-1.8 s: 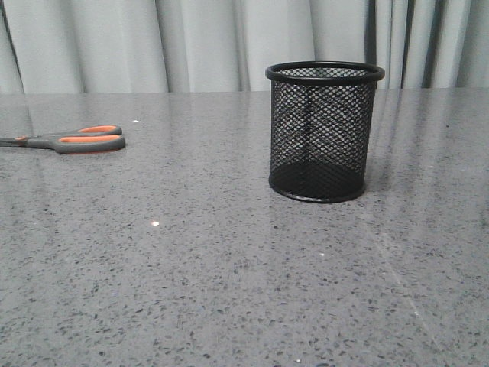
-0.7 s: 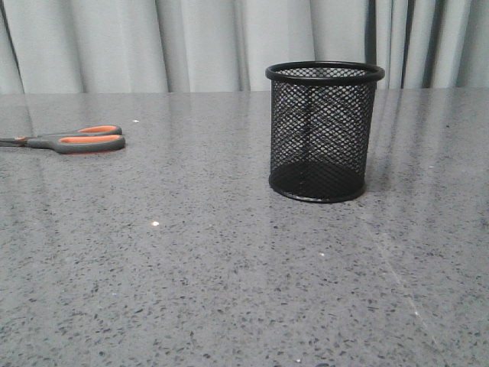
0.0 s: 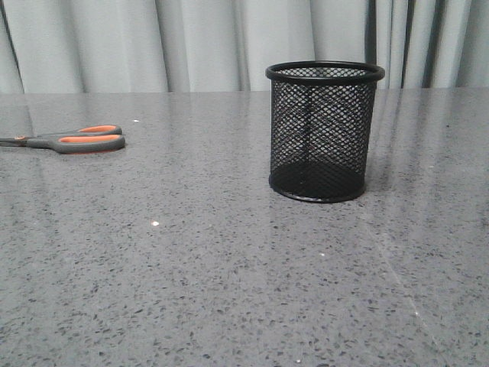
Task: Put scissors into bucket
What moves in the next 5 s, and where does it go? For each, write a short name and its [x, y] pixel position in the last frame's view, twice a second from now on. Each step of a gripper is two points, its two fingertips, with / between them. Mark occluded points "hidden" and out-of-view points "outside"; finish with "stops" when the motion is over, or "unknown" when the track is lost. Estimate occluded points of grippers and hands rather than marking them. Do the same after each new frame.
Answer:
robot's left gripper: outside outside outside outside outside outside outside [14, 77]/outside [23, 107]/[3, 124] [34, 118]/[14, 134] [36, 118]/[17, 133]

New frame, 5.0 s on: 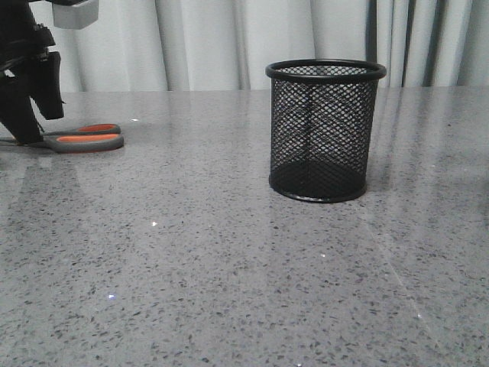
robot's left gripper: [36, 118]/[17, 133] [38, 124]/[19, 140] [42, 125]/[23, 140] [31, 125]/[11, 141] [35, 132]/[13, 148] [36, 133]/[16, 147] [37, 135]/[19, 148] [37, 137]/[23, 147] [38, 138]/[26, 146] stops

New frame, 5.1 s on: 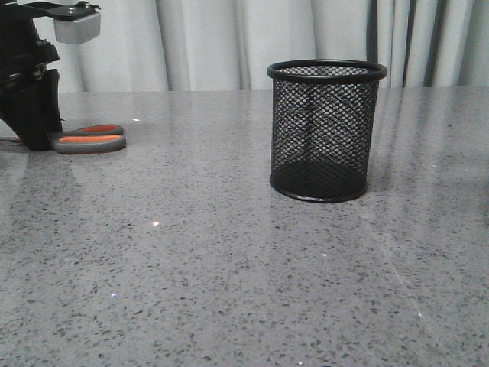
grey and orange scissors: [60, 141] [60, 141] [60, 139] [57, 115] [52, 63] [52, 18] hidden hidden hidden hidden hidden
robot's left gripper: [38, 136]/[28, 144] [37, 135]/[26, 143] [35, 133]/[25, 141] [30, 112]/[20, 120] [20, 62]/[9, 71] [20, 5]/[9, 15] outside outside outside outside outside

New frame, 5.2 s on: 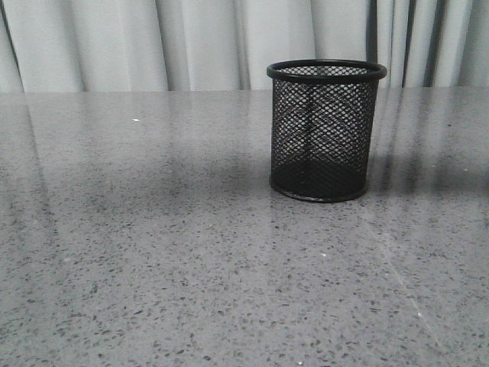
grey and orange scissors: hidden hidden hidden hidden hidden hidden hidden hidden hidden [353, 2] [386, 14]

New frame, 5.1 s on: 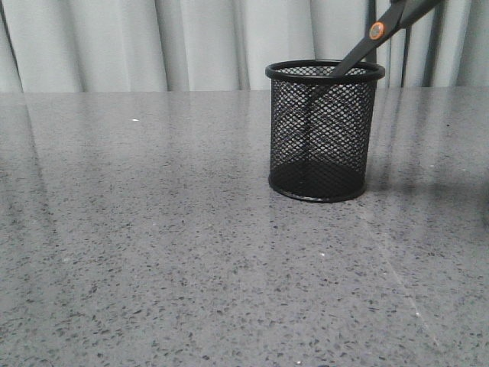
grey and orange scissors: [394, 17] [387, 21] [380, 40] [372, 41] [366, 63] [374, 73] stops
black mesh cup: [322, 131] [322, 131] [322, 131] [322, 131] [325, 131] [332, 130] stops

